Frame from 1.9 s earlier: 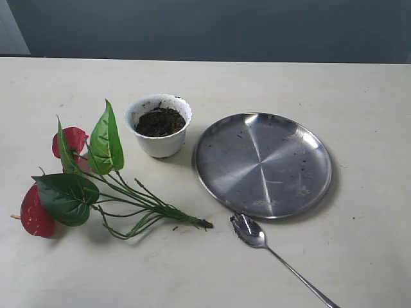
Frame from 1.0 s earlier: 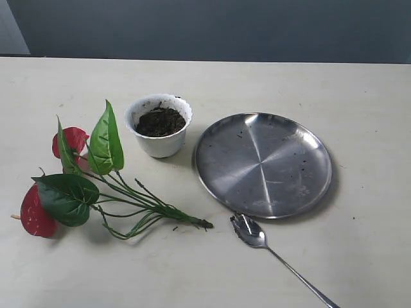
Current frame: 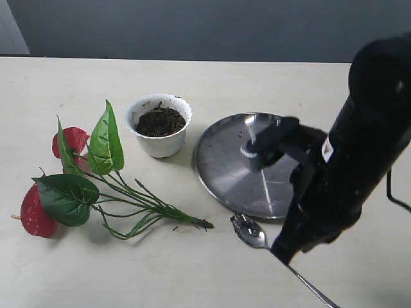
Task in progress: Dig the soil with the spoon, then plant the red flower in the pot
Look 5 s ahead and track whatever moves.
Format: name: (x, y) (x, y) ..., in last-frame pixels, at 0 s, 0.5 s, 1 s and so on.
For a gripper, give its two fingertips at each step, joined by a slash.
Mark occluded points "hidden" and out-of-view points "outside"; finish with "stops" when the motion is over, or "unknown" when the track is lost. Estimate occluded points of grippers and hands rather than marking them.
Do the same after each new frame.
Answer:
metal spoon: (283, 261) (283, 261) (282, 261) (281, 262) (278, 263) (282, 246) (278, 159) (241, 60) (194, 78) (173, 89) (167, 85)
robot's right gripper: (297, 242)/(297, 242) (293, 283)/(310, 261) (288, 297)/(305, 278) (289, 301)/(305, 283) (301, 293)/(303, 291) (305, 297)/(307, 294) (300, 137)/(302, 134) (264, 10)/(262, 7) (204, 63)/(202, 61) (186, 78)/(184, 77) (182, 67)/(180, 66)

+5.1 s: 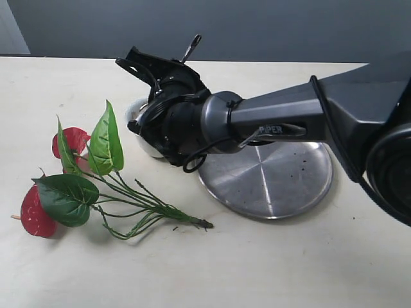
metal spoon: (166, 83) (196, 109) (227, 135) (252, 156) (254, 158) (256, 160) stops
robot's right gripper: (181, 68)/(179, 67) (197, 63)/(195, 61) (251, 143)/(253, 142) (265, 169)/(267, 168) (264, 172)/(280, 159) (182, 176)/(195, 166) (159, 227)/(169, 209) (79, 49)/(97, 29) (172, 170)/(188, 152) (170, 215)/(189, 189) (126, 208)/(147, 179)

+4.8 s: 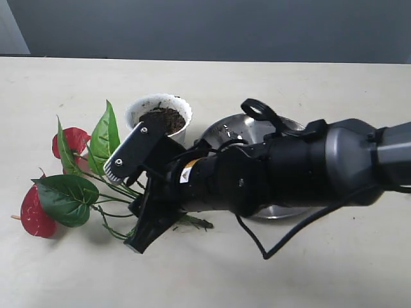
red flower with green leaves: (100, 176) (106, 174) (122, 116) (149, 5) (159, 17) (159, 38) (150, 50) (147, 57) (146, 63) (139, 67) (138, 67)
white pot with soil: (159, 126) (159, 126) (159, 126) (159, 126) (159, 126) (159, 126) (159, 133) (160, 138) (160, 141) (160, 145) (160, 145)
robot's right gripper: (133, 210)/(155, 180) (131, 221)/(150, 194) (119, 170)/(121, 168) outside (151, 38)/(153, 37) (153, 67)/(155, 67) (149, 86)/(151, 85) (149, 96)/(151, 96) (152, 108)/(154, 107) (145, 114)/(147, 113) (145, 114)/(147, 113)

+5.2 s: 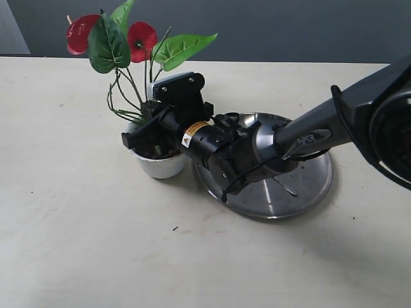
robot's right gripper: (145, 114)/(147, 113) (141, 122)/(153, 117) (141, 126)/(164, 113) (162, 110)/(181, 99) (169, 101)/(170, 101) (196, 138)/(196, 138) (202, 143)/(202, 143) (261, 153)/(262, 153) (293, 132)/(293, 132) outside outside

